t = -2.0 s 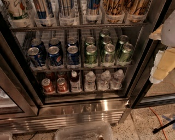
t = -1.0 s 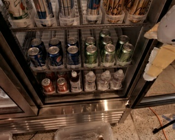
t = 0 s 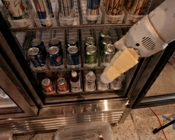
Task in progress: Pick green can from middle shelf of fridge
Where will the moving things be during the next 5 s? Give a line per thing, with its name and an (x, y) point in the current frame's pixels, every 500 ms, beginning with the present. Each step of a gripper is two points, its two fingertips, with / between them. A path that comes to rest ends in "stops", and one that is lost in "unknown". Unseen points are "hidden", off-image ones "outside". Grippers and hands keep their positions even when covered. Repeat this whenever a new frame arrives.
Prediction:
robot gripper: (103, 81)/(115, 44) (85, 84)/(104, 52) (80, 81)/(101, 52) (86, 83)/(110, 52) (97, 87)/(124, 54) (105, 88)/(133, 53) (109, 87)/(136, 52) (109, 84)/(137, 54) (108, 81)/(139, 56) (118, 75)/(151, 60) (116, 72)/(150, 61)

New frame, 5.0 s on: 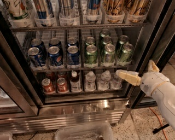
robot gripper: (116, 72)/(150, 61) (112, 74)/(147, 63) (103, 78)/(137, 65) (93, 83)/(126, 66) (89, 86)/(122, 67) (87, 82)/(119, 65) (86, 78)/(117, 63) (87, 75)/(119, 61) (91, 72)/(124, 60) (92, 73)/(125, 60) (96, 70)/(121, 60)

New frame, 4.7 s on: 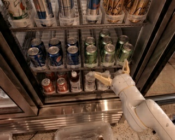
robot gripper: (93, 73)/(126, 60) (98, 68)/(119, 60) (99, 67)/(118, 60) (98, 68)/(119, 59) (98, 66)/(120, 58) (98, 63)/(120, 55) (97, 61)/(119, 53) (97, 59)/(118, 52) (98, 57)/(117, 51) (99, 55)/(117, 51) (100, 53)/(116, 50)

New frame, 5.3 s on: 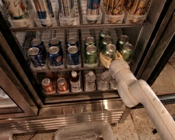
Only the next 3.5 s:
green soda can: (109, 54) (110, 53) (111, 51) (113, 48) (102, 46) (90, 46) (87, 50) (85, 51)
robot gripper: (101, 53)/(116, 50) (101, 53)/(117, 50) (101, 51)/(118, 48) (102, 49)/(121, 44) (92, 49)/(110, 42) (81, 51)/(98, 41) (78, 58)/(94, 44) (77, 60)/(92, 44)

